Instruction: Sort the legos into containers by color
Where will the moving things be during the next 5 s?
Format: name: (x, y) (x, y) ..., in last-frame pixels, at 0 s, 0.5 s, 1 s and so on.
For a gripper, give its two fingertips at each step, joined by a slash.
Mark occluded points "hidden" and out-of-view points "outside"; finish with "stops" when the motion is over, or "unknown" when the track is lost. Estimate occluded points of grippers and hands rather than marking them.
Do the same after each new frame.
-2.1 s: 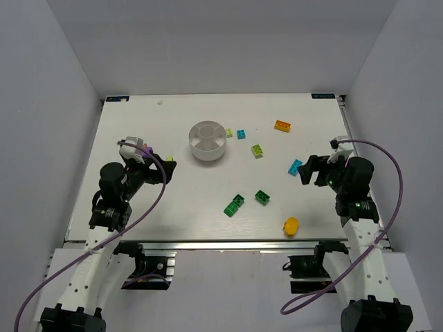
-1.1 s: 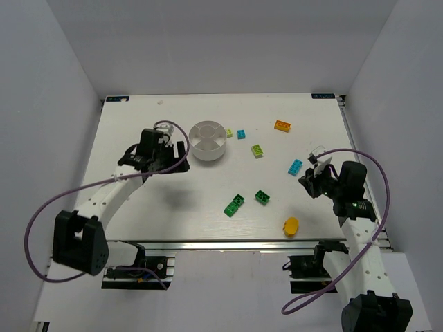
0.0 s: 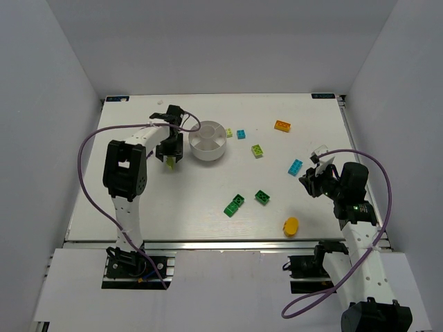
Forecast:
lime green sloped brick: (170, 162) (170, 163) (177, 151) (189, 136) (195, 140) stops
robot's left gripper: (162, 161)/(175, 161) (167, 163)/(172, 163) (178, 136)/(183, 135) (188, 131)/(193, 131) (187, 132)/(201, 130) (161, 137)/(179, 137) (153, 148)/(173, 147) (152, 147)/(172, 146) (152, 146)/(173, 146) (148, 145)/(169, 144) (124, 146)/(146, 139)
robot's right gripper: (300, 178)/(302, 176) (300, 178)/(302, 176) (299, 178)/(302, 176) (298, 179)/(300, 178) (296, 181)/(301, 178) (268, 164)/(282, 153) (253, 149)/(268, 142) (252, 151)/(264, 146) (256, 151)/(262, 148) (226, 117)/(232, 111) (183, 132)/(189, 127)

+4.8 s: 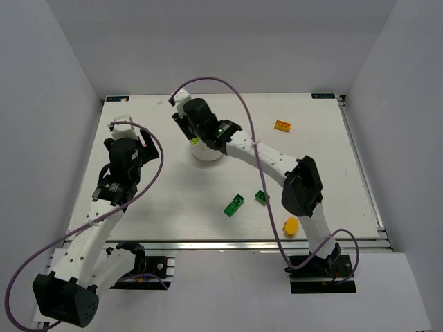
robot's left gripper: (128, 147)/(151, 141) (124, 146)/(147, 139) (124, 146)/(147, 139) (124, 146)/(147, 139) (124, 146)/(147, 139) (124, 146)/(147, 139) (124, 146)/(147, 139) (139, 144)/(153, 142) (143, 150)/(164, 149) (143, 155)/(164, 154) (143, 155)/(164, 154)
robot's right gripper: (186, 126)/(192, 121) (189, 131)/(195, 126) (189, 127)/(195, 123) (188, 128)/(195, 124) (190, 133)/(196, 129) (188, 134)/(197, 128) (185, 121)/(195, 115) (234, 110)/(251, 103) (233, 128)/(240, 125) (225, 129)/(235, 125) (221, 131)/(231, 127)

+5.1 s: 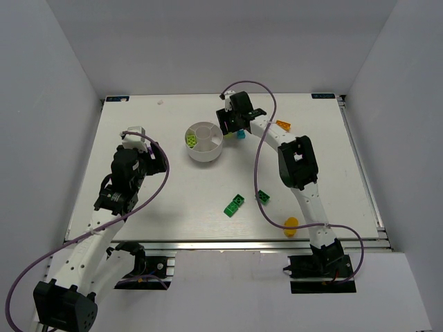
small pale lime brick: (229, 133) hidden hidden hidden hidden hidden hidden hidden (192, 142) stops
robot's left gripper: (143, 155)/(164, 154) (143, 155)/(163, 154) (140, 153)/(161, 152) (135, 153)/(156, 150) (134, 153)/(155, 150) (134, 153)/(155, 150) (134, 153)/(155, 150) (147, 154)/(148, 154) (139, 154)/(160, 150) (138, 145)/(154, 143) (135, 147)/(154, 147)
robot's right gripper: (221, 131)/(232, 127) (226, 132)/(231, 130) (231, 117)/(238, 114) (182, 121)/(187, 116) (180, 137)/(185, 132) (183, 138)/(188, 133) (184, 139)/(191, 132) (186, 141)/(193, 134) (224, 164)/(233, 143) (247, 191)/(248, 167) (249, 193)/(249, 169)

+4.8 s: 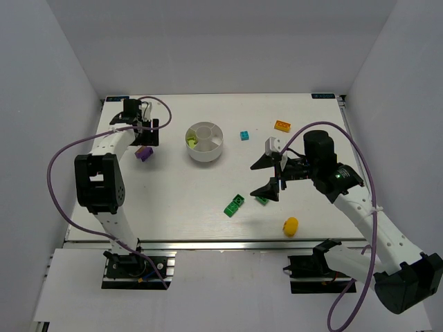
flat purple lego piece: (147, 154) (146, 155) (147, 157) (159, 145) (182, 162) (192, 171) (192, 169) (192, 169) (192, 169) (192, 168) (208, 158)
purple brick with orange print: (142, 151) (142, 153) (145, 154) (156, 144) (178, 161) (187, 169) (187, 168) (188, 168) (187, 168) (186, 168) (202, 157)
robot's left gripper: (137, 144)/(155, 145) (137, 152)/(155, 152) (140, 156)/(154, 156) (147, 150)/(158, 149) (182, 169)/(189, 174) (189, 175)/(197, 181) (185, 169)/(193, 176) (186, 170)/(195, 177) (186, 170)/(195, 177) (183, 168)/(196, 179) (181, 160)/(198, 173)
robot's right gripper: (249, 192)/(249, 169) (249, 194)/(248, 171) (249, 194)/(248, 171) (245, 189)/(247, 171) (228, 175)/(233, 167) (195, 163)/(208, 159) (190, 169)/(204, 166) (187, 167)/(199, 165) (187, 170)/(195, 169) (187, 171)/(193, 170) (203, 156)/(208, 155)

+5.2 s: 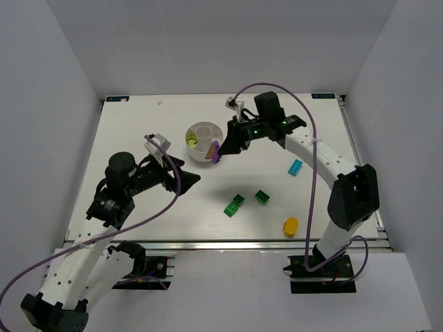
flat purple lego piece: (217, 152) (221, 176) (218, 182) (213, 183) (211, 182) (214, 179) (220, 163) (218, 141) (213, 140) (211, 144) (206, 148)
purple brick with orange print: (212, 151) (215, 176) (212, 181) (207, 181) (205, 180) (200, 176) (189, 171) (179, 166) (176, 164) (176, 164) (185, 164)
robot's left gripper: (185, 162)/(200, 176) (201, 169)/(209, 184) (202, 172)/(209, 188) (201, 173)/(209, 186) (203, 176)/(207, 183) (202, 178)/(205, 183) (189, 165)/(196, 169) (177, 166)/(185, 169) (172, 163)/(180, 166) (172, 163)/(180, 166) (183, 164)/(190, 168)
robot's right gripper: (217, 153)/(220, 150) (224, 176)/(221, 169) (220, 182)/(215, 176) (213, 184)/(210, 179) (211, 180)/(208, 175) (212, 182)/(209, 176) (223, 169)/(223, 163) (218, 134)/(223, 130) (209, 137)/(214, 133) (209, 142)/(214, 139) (208, 142)/(215, 138)

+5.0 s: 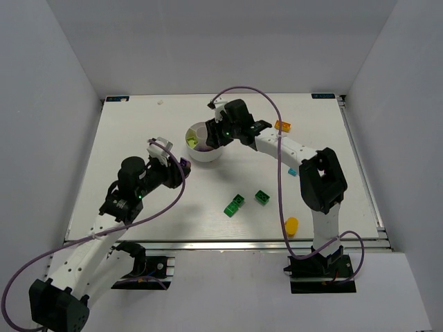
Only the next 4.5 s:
purple brick with orange print: (185, 165) (192, 147) (203, 134) (206, 136) (205, 138) (205, 141) (205, 144) stops
robot's left gripper: (182, 165)/(190, 168) (190, 150)/(198, 151) (202, 133)/(210, 134) (203, 136)/(211, 136) (201, 137)/(209, 138) (200, 137)/(208, 138) (197, 138)/(209, 139) (194, 136)/(209, 137) (194, 130)/(196, 131) (178, 168)/(197, 176)
robot's right gripper: (207, 143)/(215, 138) (247, 127)/(247, 127) (256, 143)/(256, 143) (259, 141)/(259, 141) (260, 143)/(260, 143) (260, 144)/(260, 144) (261, 144)/(261, 144) (260, 144)/(260, 144) (265, 152)/(265, 152) (265, 189)/(274, 177)

